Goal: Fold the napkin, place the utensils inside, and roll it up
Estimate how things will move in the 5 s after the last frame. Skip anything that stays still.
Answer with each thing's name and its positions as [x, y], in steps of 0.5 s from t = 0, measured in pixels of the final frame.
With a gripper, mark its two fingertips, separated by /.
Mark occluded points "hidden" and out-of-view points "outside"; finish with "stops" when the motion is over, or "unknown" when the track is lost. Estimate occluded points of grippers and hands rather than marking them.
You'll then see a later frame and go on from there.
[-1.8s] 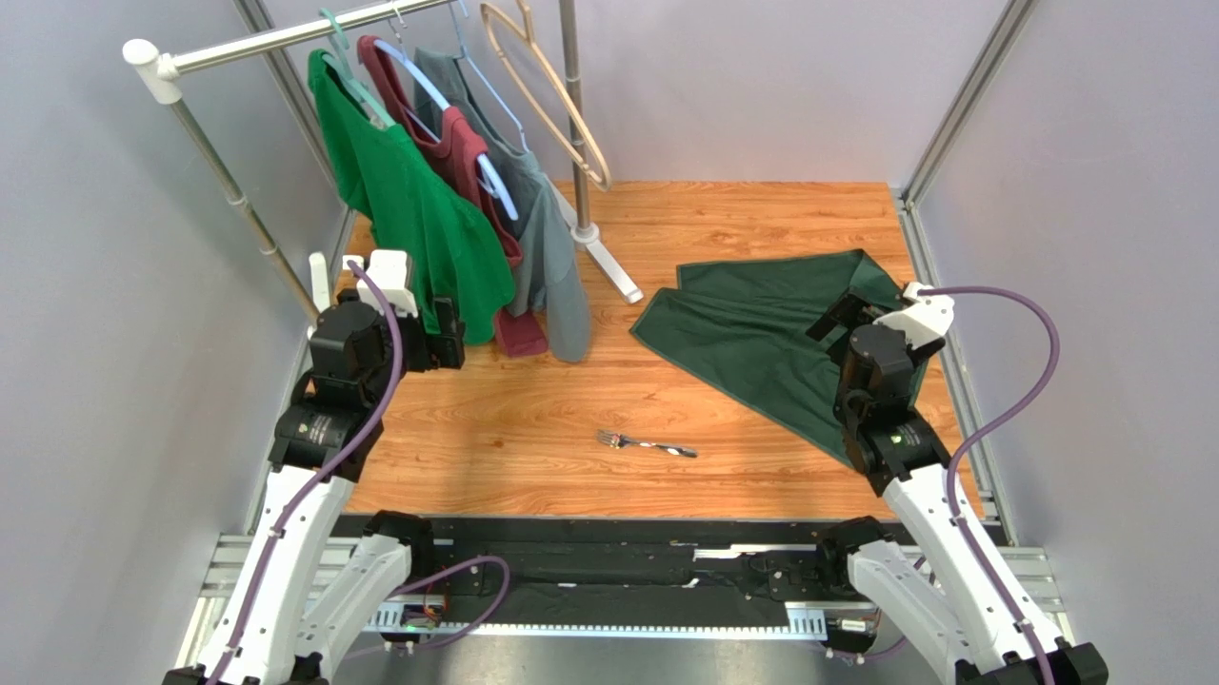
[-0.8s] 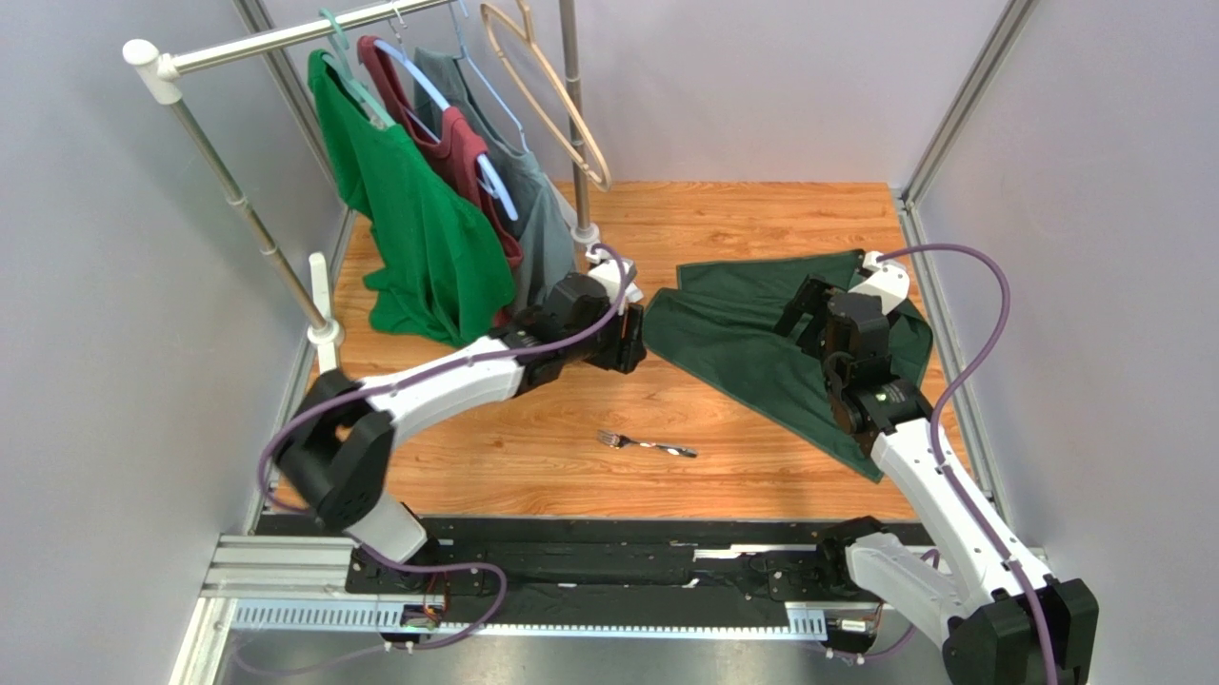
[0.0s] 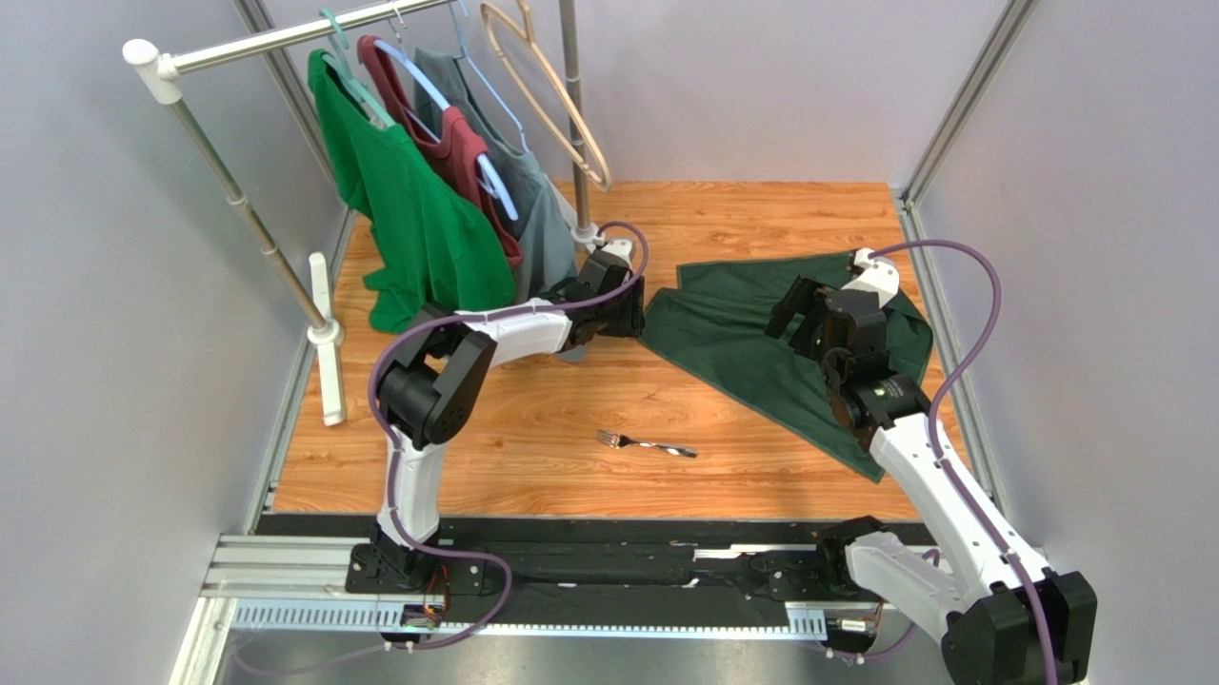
dark green napkin: [800, 342] [800, 342] [800, 342] [793, 347] [786, 352] [784, 351] [782, 347] [775, 343] stops
robot's left gripper: [622, 321]/[642, 323] [627, 326]/[642, 327] [638, 333]/[638, 333] [624, 359]/[624, 359] [621, 371]/[621, 371] [623, 372]/[623, 372] [623, 374]/[623, 374] [620, 376]/[620, 376] [608, 387]/[608, 387] stops
robot's right gripper: [778, 309]/[825, 328] [774, 311]/[821, 330] [774, 311]/[821, 330] [775, 311]/[821, 330] [724, 280]/[765, 294] [683, 281]/[717, 293] [694, 250]/[725, 267] [710, 228]/[739, 247] [716, 216]/[744, 237] [758, 215]/[797, 231] [810, 281]/[845, 300]

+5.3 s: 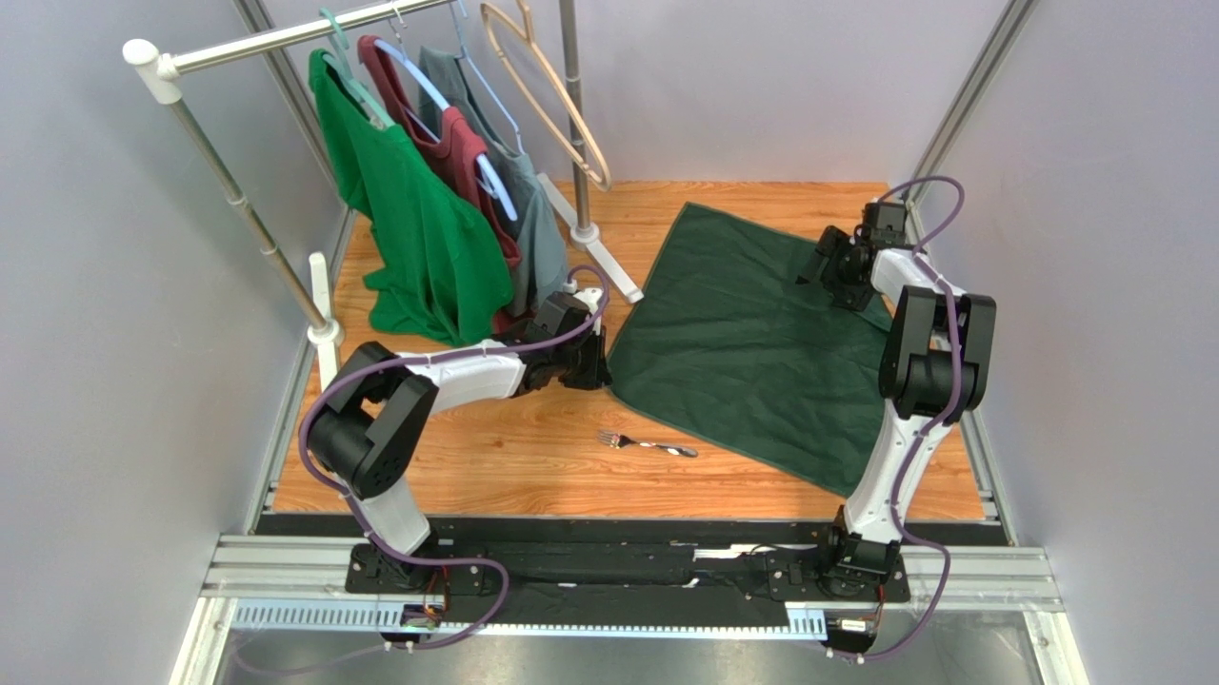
robot's right gripper: [804, 281]/[837, 301] [848, 268]/[876, 292] [874, 266]/[906, 289] [861, 272]/[889, 297] [862, 276]/[890, 301] [885, 276]/[912, 302] [864, 263]/[894, 288] [836, 261]/[865, 283] [869, 266]/[899, 290] [884, 250]/[916, 272] [810, 268]/[843, 288]

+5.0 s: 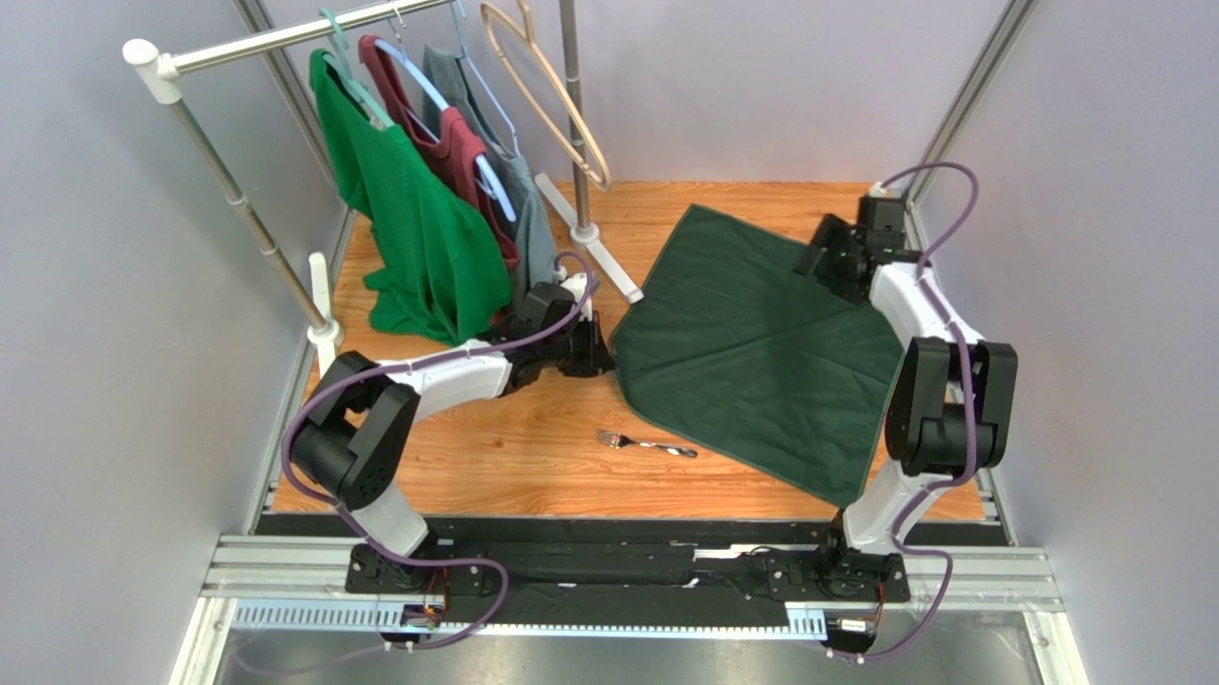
robot's left gripper: [615, 365]/[615, 365] [662, 339]/[662, 339] [660, 352]/[686, 353] [635, 349]/[662, 352] [620, 358]/[648, 362] [614, 361]/[640, 365] [608, 361]/[634, 365] [608, 361]/[634, 365] [608, 362]/[634, 365] [607, 364]/[633, 368] [585, 357]/[615, 362]
robot's right gripper: [802, 269]/[835, 288] [695, 330]/[726, 334] [694, 346]/[726, 348] [684, 349]/[711, 351] [679, 346]/[700, 346] [676, 351]/[695, 351] [673, 352]/[688, 351] [674, 352]/[688, 351] [675, 353]/[683, 353] [684, 354]/[684, 354] [727, 340]/[727, 340]

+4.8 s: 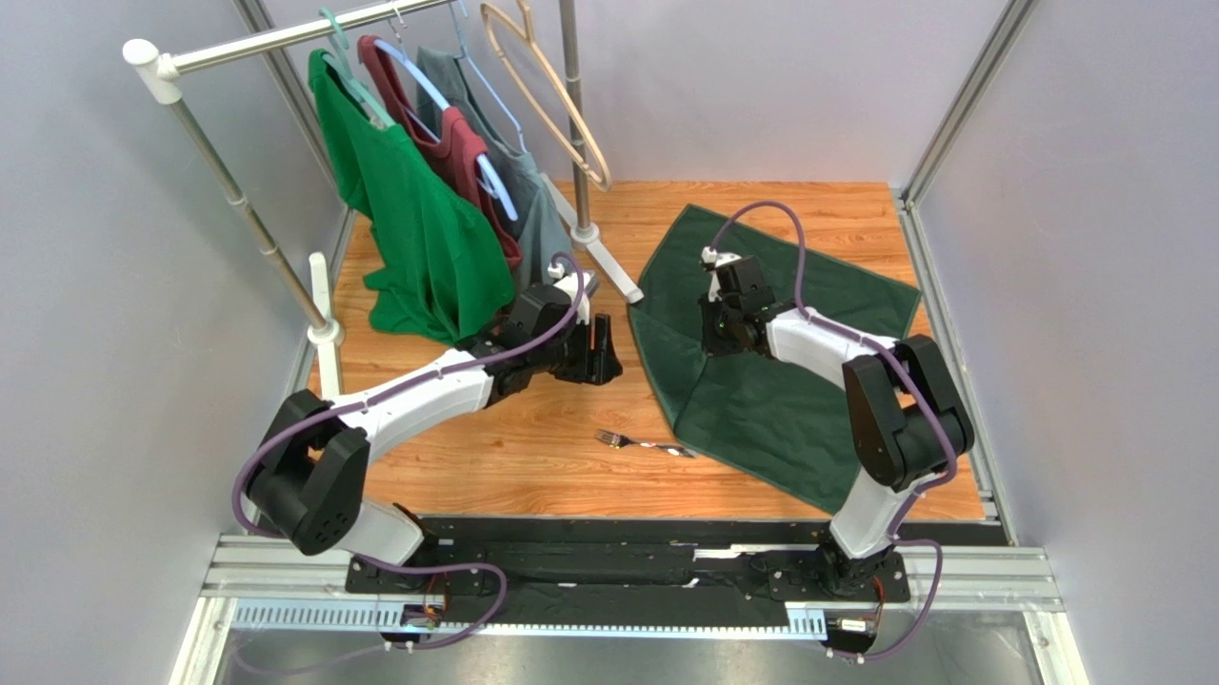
dark green napkin: [777, 348] [787, 346] [797, 343] [807, 341] [813, 337] [819, 335] stops
robot's left gripper: [594, 364]/[620, 369] [571, 337]/[603, 341] [555, 312]/[588, 318] [545, 320]/[577, 326] [540, 318]/[571, 323] stops
robot's right gripper: [708, 345]/[708, 345] [759, 322]/[759, 322] [799, 305]/[799, 305] [846, 303]/[846, 303] [875, 295]/[875, 295] [900, 292]/[900, 292] [907, 291]/[907, 291] [915, 299]/[915, 299] [920, 287]/[920, 287] stops

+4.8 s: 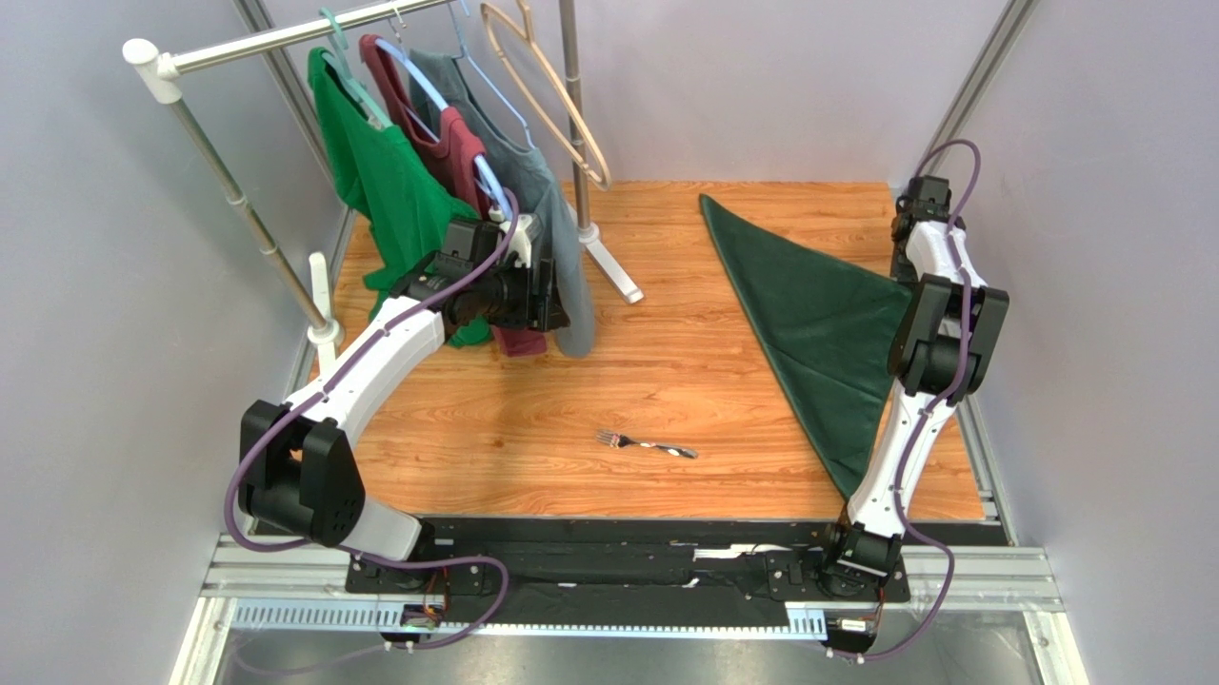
silver fork: [646, 445] [646, 445] [646, 445] [646, 445] [646, 445] [647, 444] [651, 443] [664, 427] [726, 349] [768, 316] [772, 317]
robot's left gripper: [536, 319]/[567, 322] [535, 319]/[567, 322] [531, 314]/[564, 318] [521, 303]/[555, 309] stops
robot's right gripper: [923, 290]/[923, 290] [906, 285]/[930, 288] [767, 268]/[788, 265] [650, 383]/[664, 373] [633, 437]/[643, 422] [637, 450]/[645, 436] [645, 444]/[645, 443] [657, 434]/[657, 434] [742, 329]/[742, 329] [775, 314]/[775, 314] [771, 312]/[771, 312]

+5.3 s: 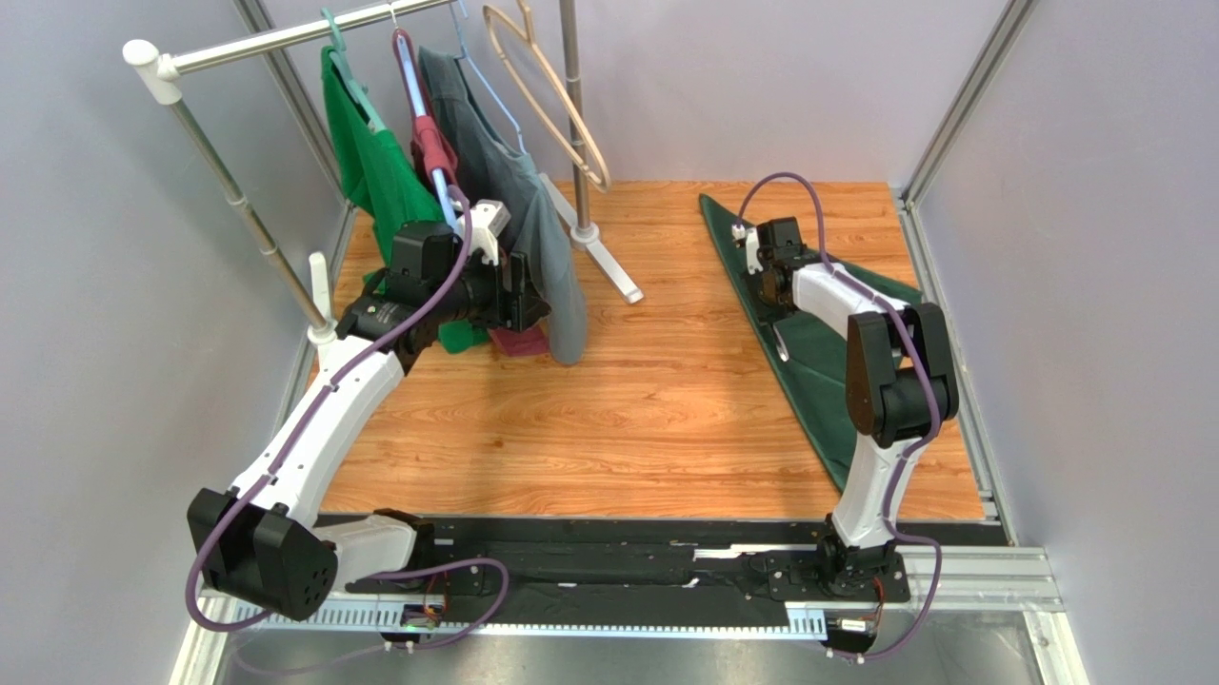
robot's left gripper: [514, 300]/[548, 308] [514, 300]/[547, 307] [514, 300]/[547, 308] [514, 300]/[547, 308] [540, 313]/[573, 326] [634, 347]/[664, 360] [650, 321]/[680, 331] [676, 283]/[704, 286] [662, 294]/[691, 296] [657, 294]/[686, 297] [648, 288]/[677, 290]
robot's right gripper: [770, 319]/[770, 319] [767, 324]/[767, 324] [767, 327]/[771, 325] [766, 313]/[781, 308] [793, 300]/[810, 301] [801, 374]/[816, 381] [816, 385]/[827, 393] [804, 350]/[813, 357] [749, 257]/[758, 262] [728, 240]/[736, 245] [726, 254]/[734, 259]

